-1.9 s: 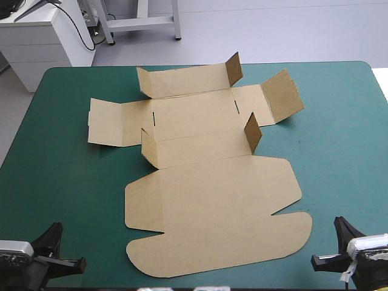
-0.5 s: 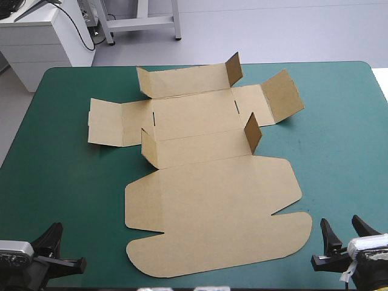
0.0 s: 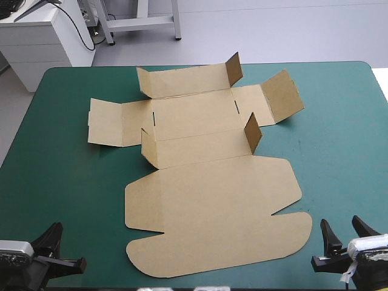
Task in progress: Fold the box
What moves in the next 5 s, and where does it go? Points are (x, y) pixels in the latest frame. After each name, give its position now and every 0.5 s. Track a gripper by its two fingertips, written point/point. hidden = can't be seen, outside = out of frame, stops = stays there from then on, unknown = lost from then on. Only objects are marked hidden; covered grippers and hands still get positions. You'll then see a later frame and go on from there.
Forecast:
brown cardboard box: (203, 166) (203, 166) (203, 166) (203, 166) (203, 166) (203, 166) (205, 166) (216, 167) (217, 171) (215, 177) (213, 182)
right gripper: (323, 219)/(355, 216) (320, 190)/(352, 183) (298, 161)/(325, 154) (276, 133)/(298, 126) (259, 118)/(277, 111) (251, 134)/(268, 129) (247, 138)/(258, 133) (251, 126)/(255, 123) (240, 123)/(242, 120) (225, 123)/(226, 120) (212, 124)/(212, 120)

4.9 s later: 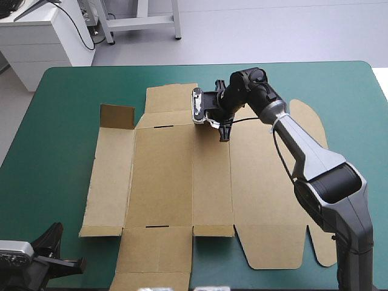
left gripper: (56, 223)/(61, 224) (56, 223)/(61, 224) (56, 223)/(61, 224) (56, 223)/(61, 224) (56, 223)/(61, 224) (56, 223)/(61, 224) (56, 223)/(61, 224) (56, 223)/(61, 224) (52, 223)/(64, 224) (44, 223)/(73, 224) (41, 222)/(73, 222)
right gripper: (213, 123)/(213, 120) (210, 126)/(210, 119) (212, 114)/(215, 103) (226, 94)/(237, 81) (259, 94)/(279, 82) (298, 137)/(321, 128) (323, 194)/(337, 191) (331, 218)/(336, 217) (334, 222)/(339, 221) stops

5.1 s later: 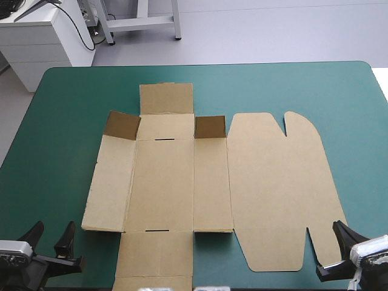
brown cardboard box: (213, 186) (213, 186) (213, 186) (213, 186) (213, 186) (213, 186) (214, 186) (215, 186) (215, 186) (208, 182) (202, 185)
left gripper: (41, 221)/(73, 222) (43, 199)/(75, 200) (47, 178)/(77, 178) (63, 184)/(88, 184) (79, 190)/(99, 189) (97, 193)/(115, 192) (104, 191)/(122, 190) (111, 196)/(123, 194) (117, 198)/(122, 196) (113, 170)/(116, 170) (120, 142)/(124, 144)

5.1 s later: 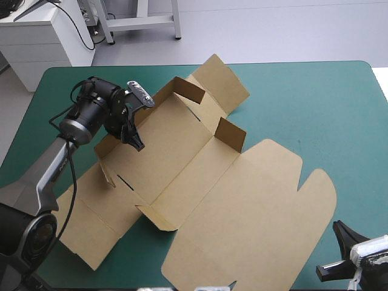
brown cardboard box: (201, 186) (202, 189) (206, 190) (208, 194) (206, 198) stops
left gripper: (122, 137)/(125, 139) (149, 120)/(150, 123) (165, 116)/(166, 119) (171, 117)/(171, 121) (174, 124)/(174, 127) (176, 128)/(176, 131) stops
right gripper: (334, 222)/(339, 221) (334, 222)/(339, 221) (334, 222)/(339, 221) (335, 222)/(339, 221) (335, 222)/(340, 221) (332, 223)/(345, 220) (323, 225)/(356, 217) (324, 188)/(364, 183) (306, 119)/(345, 117) (283, 91)/(313, 89) (278, 98)/(304, 96)

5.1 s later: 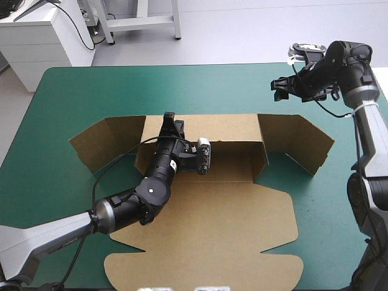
brown cardboard box: (205, 200) (205, 201) (205, 201) (205, 201) (201, 201) (198, 200) stops
left gripper: (175, 129)/(175, 132) (175, 129)/(175, 132) (175, 129)/(175, 132) (175, 129)/(175, 132) (176, 126)/(176, 129) (177, 122)/(177, 125) stops
right gripper: (278, 100)/(303, 99) (279, 111)/(304, 110) (280, 121)/(305, 121) (282, 131)/(308, 131) (285, 135)/(312, 135) (286, 142)/(313, 141) (287, 157)/(315, 158) (277, 169)/(304, 165) (262, 175)/(287, 166) (251, 168)/(275, 159) (240, 159)/(264, 150)

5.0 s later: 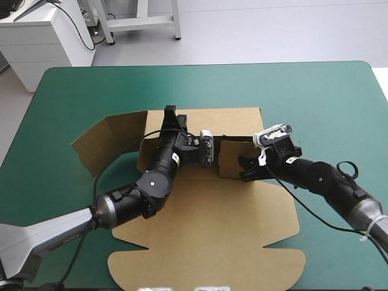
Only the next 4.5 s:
brown cardboard box: (196, 199) (198, 199) (197, 201) (198, 201) (201, 200) (205, 199) (208, 196) (204, 189) stops
left gripper: (179, 122)/(179, 126) (180, 123)/(180, 126) (180, 123)/(180, 126) (180, 123)/(180, 126) (182, 122)/(182, 128) (186, 119)/(185, 134) (191, 120)/(189, 141) (198, 137)/(195, 158) (201, 154)/(198, 173) (173, 126)/(181, 153)
right gripper: (239, 159)/(264, 150) (243, 152)/(268, 145) (249, 147)/(269, 142) (254, 144)/(264, 141) (255, 140)/(260, 139) (253, 137)/(258, 135) (251, 133)/(255, 131) (247, 124)/(252, 122) stops

